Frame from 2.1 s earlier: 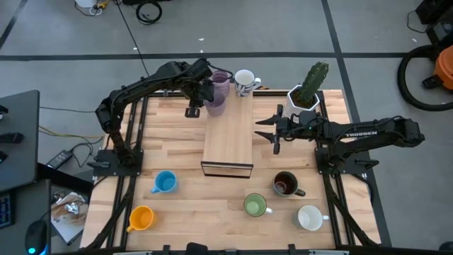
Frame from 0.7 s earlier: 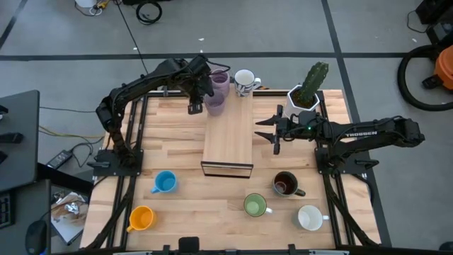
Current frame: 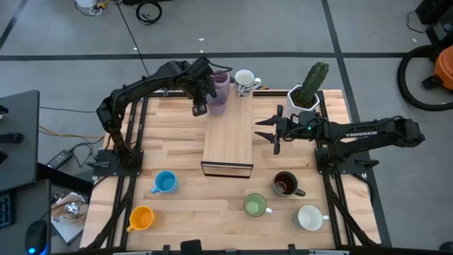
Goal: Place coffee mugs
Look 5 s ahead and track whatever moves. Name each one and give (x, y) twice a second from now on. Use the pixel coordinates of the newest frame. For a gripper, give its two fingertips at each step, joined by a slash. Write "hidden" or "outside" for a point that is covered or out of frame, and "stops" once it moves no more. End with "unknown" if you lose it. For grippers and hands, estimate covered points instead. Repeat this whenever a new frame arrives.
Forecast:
robot's left gripper: (206, 99)/(206, 104) (205, 99)/(206, 108) (200, 94)/(200, 106) (207, 104)/(206, 116) (219, 104)/(217, 115) (219, 99)/(217, 108) (218, 96)/(216, 105) (219, 105)/(218, 115) (210, 112)/(209, 121) (205, 124)/(205, 132) (198, 134)/(198, 141)
robot's right gripper: (254, 132)/(255, 124) (254, 133)/(255, 125) (254, 133)/(255, 125) (254, 133)/(255, 124) (254, 133)/(255, 125) (254, 133)/(255, 125) (254, 134)/(255, 126) (255, 136)/(255, 128) (256, 137)/(256, 128) (261, 135)/(263, 127) (266, 154)/(268, 147)

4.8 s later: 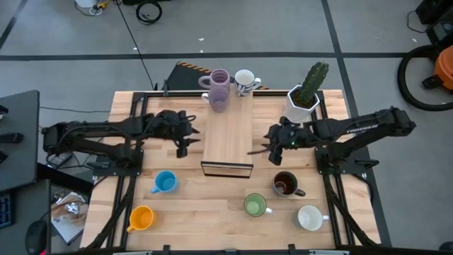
dark gray mug: (286, 184) (286, 184) (286, 184) (286, 184) (285, 183) (285, 176) (283, 157) (280, 138) (277, 120) (265, 110) (251, 109)
robot's left gripper: (200, 133)/(200, 141) (194, 136)/(194, 144) (193, 139)/(193, 147) (193, 138)/(193, 145) (192, 138)/(193, 145) (193, 136)/(194, 144) (192, 120)/(194, 128) (188, 107)/(190, 115) (183, 94)/(185, 102) (181, 90)/(184, 97) (185, 91)/(187, 98)
robot's right gripper: (262, 145)/(265, 138) (278, 170)/(280, 163) (299, 192)/(305, 183) (300, 199)/(305, 190) (298, 196)/(300, 190) (298, 187)/(299, 185) (294, 166)/(295, 164) (292, 147)/(293, 145) (291, 130)/(292, 128) (281, 116)/(282, 114) (265, 117)/(265, 115)

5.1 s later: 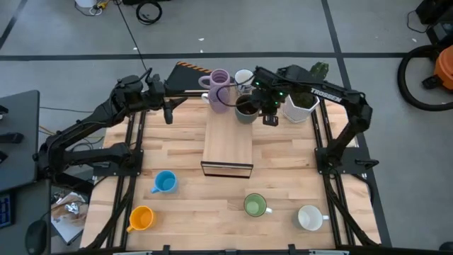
dark gray mug: (248, 109) (245, 104) (243, 101) stops
robot's left gripper: (185, 91)/(188, 98) (186, 93)/(188, 100) (187, 95)/(189, 102) (187, 96)/(188, 103) (187, 98)/(188, 105) (187, 121)/(187, 128) (172, 153)/(173, 160) (159, 172)/(161, 178) (150, 186)/(153, 193) (153, 187)/(156, 194) (155, 186)/(158, 192)
robot's right gripper: (263, 115)/(263, 113) (259, 109)/(259, 107) (257, 108)/(257, 105) (257, 107)/(258, 101) (257, 105)/(258, 97) (263, 113)/(265, 101) (264, 145)/(267, 133) (264, 162)/(267, 149) (261, 161)/(264, 149) (258, 159)/(261, 146) (257, 157)/(259, 145)

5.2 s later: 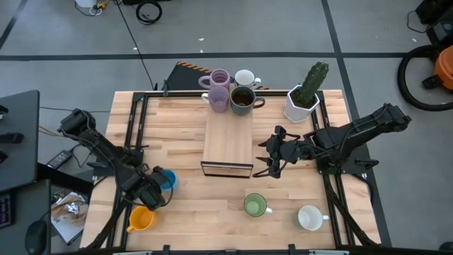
blue mug: (166, 181) (170, 170) (179, 143) (195, 125) (212, 122) (216, 121) stops
robot's left gripper: (157, 186)/(159, 190) (158, 176)/(159, 178) (169, 142)/(169, 144) (187, 121)/(187, 124) (205, 121)/(205, 124) (205, 122)/(205, 124) (205, 117)/(205, 122) (204, 114)/(204, 123) (202, 110)/(202, 121) (215, 117)/(214, 128) (215, 112)/(213, 122)
robot's right gripper: (257, 158)/(259, 146) (258, 155)/(260, 144) (263, 148)/(265, 139) (264, 141)/(266, 133) stops

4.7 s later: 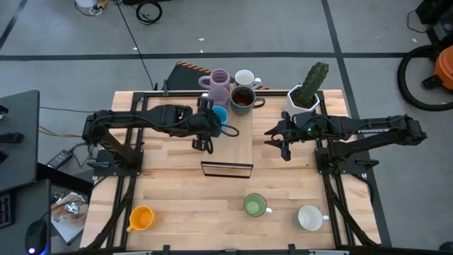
robot's left gripper: (215, 116)/(214, 127) (215, 111)/(214, 121) (216, 115)/(214, 126) (217, 118)/(215, 129) (216, 115)/(215, 124) (215, 113)/(215, 123) (211, 130)/(210, 140) (201, 136)/(202, 145) (195, 140)/(198, 149) (196, 146)/(198, 155) (196, 147)/(198, 155)
robot's right gripper: (264, 143)/(264, 135) (264, 143)/(264, 135) (264, 143)/(264, 135) (264, 144)/(264, 136) (264, 144)/(264, 136) (264, 143)/(264, 135) (267, 159)/(267, 151) (269, 181)/(269, 173) (272, 207)/(273, 197) (268, 217)/(271, 205) (264, 210)/(266, 204)

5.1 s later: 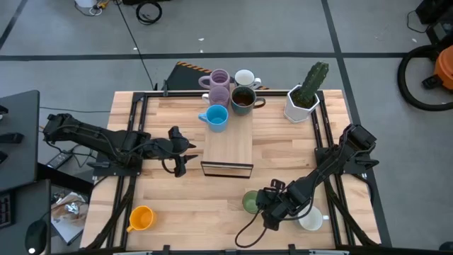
green mug with white handle: (254, 203) (258, 202) (256, 177) (253, 153) (250, 136) (246, 129) (243, 124) stops
robot's left gripper: (196, 147)/(198, 155) (196, 147)/(198, 155) (197, 146)/(199, 154) (199, 132)/(202, 141) (199, 121)/(202, 129) (199, 118)/(201, 127) (200, 121)/(202, 130) (200, 121)/(202, 130) (200, 121)/(202, 130) (197, 123)/(199, 132) (195, 125)/(197, 134)
robot's right gripper: (265, 208)/(266, 204) (271, 205)/(271, 201) (266, 192)/(266, 189) (262, 156)/(261, 152) (263, 135)/(263, 132) (255, 134)/(255, 131) (254, 129)/(254, 126) (254, 126)/(255, 122) (255, 128)/(255, 122) (263, 132)/(263, 122) (282, 174)/(281, 163)

